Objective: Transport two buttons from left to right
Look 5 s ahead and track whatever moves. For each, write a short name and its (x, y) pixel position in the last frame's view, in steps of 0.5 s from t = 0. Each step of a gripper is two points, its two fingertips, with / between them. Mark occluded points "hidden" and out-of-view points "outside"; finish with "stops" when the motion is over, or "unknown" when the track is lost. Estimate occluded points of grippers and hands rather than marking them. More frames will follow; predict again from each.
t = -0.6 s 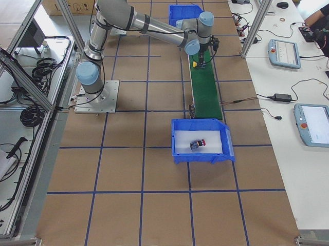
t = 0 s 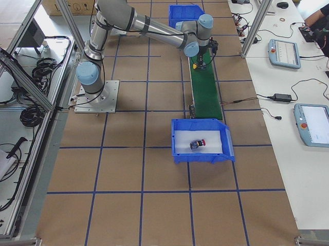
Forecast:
yellow-capped push button: (199, 67) (201, 73) (202, 79) (204, 93) (208, 117) (211, 136) (212, 138) (213, 140) stops
robot's right gripper: (198, 60)/(198, 68) (201, 64)/(201, 68) (201, 67)/(201, 72) (201, 97)/(203, 102) (205, 126)/(208, 132) (207, 133)/(210, 139) (210, 137)/(213, 143) (212, 137)/(215, 143) (213, 133)/(217, 145) (210, 120)/(216, 135) (199, 99)/(203, 113)

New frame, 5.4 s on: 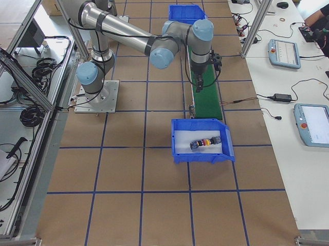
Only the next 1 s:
robot's right gripper: (196, 79)/(198, 92) (193, 63)/(193, 74) (190, 47)/(190, 57)

